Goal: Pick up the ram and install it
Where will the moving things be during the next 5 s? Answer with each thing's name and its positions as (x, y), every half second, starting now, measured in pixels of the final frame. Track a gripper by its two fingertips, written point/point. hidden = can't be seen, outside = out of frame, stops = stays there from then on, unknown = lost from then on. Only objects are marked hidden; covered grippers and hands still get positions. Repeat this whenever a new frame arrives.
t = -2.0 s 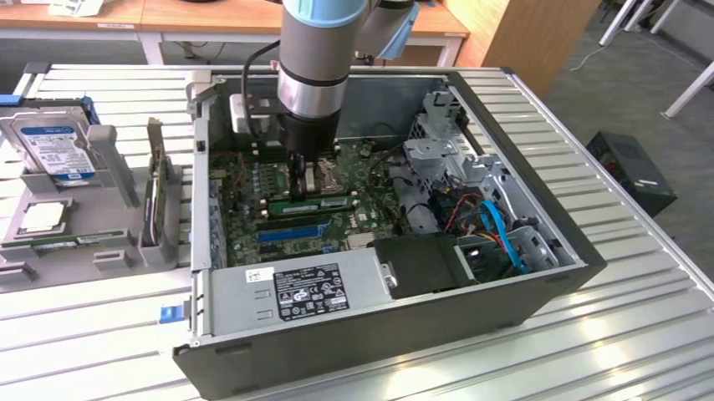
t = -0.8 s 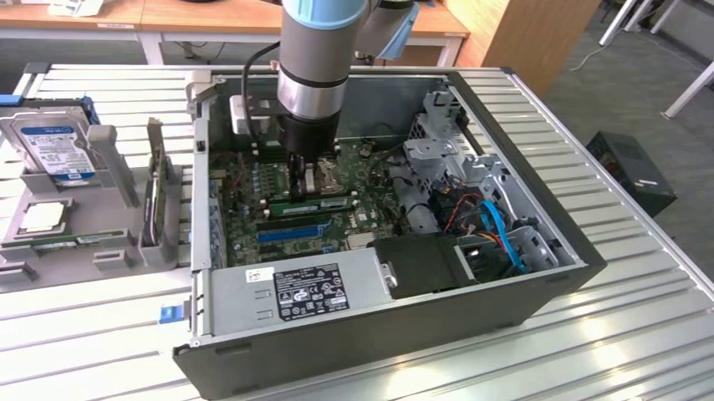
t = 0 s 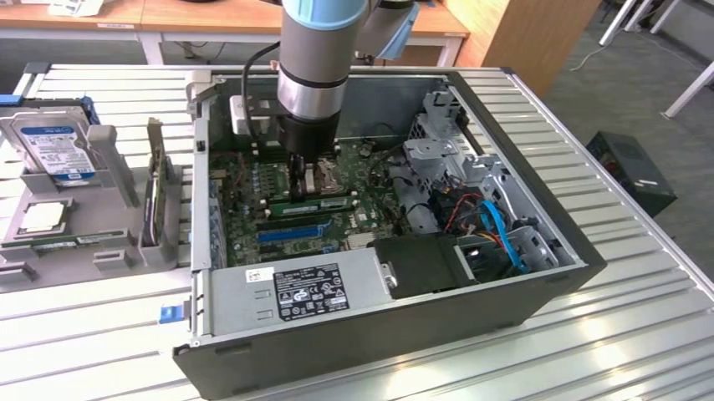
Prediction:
black two-finger gripper: (298, 202)/(298, 198) (298, 198)/(298, 195) (298, 194)/(298, 191) (298, 190)/(298, 187) (298, 183)/(298, 179) (298, 174)/(298, 170) (299, 167)/(299, 163) (299, 160)/(299, 157) (299, 155)/(299, 152) (300, 150)/(300, 147) (301, 147)/(301, 144)

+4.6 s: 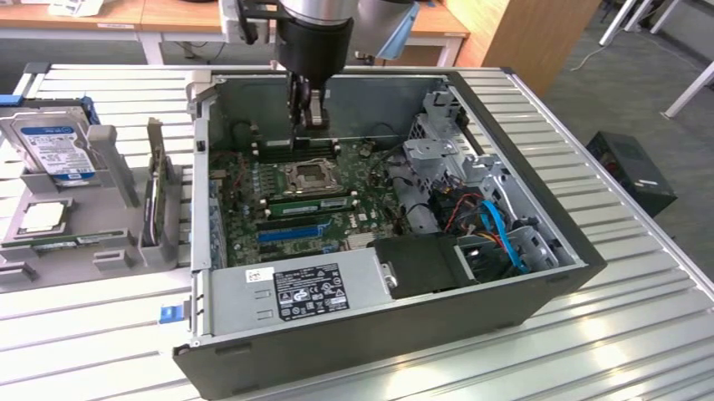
black two-finger gripper: (300, 149)/(300, 146) (301, 146)/(301, 143) (304, 145)/(304, 141) (311, 144)/(311, 141) (318, 144)/(318, 141) (325, 144)/(325, 141) (331, 144)/(331, 140) stops

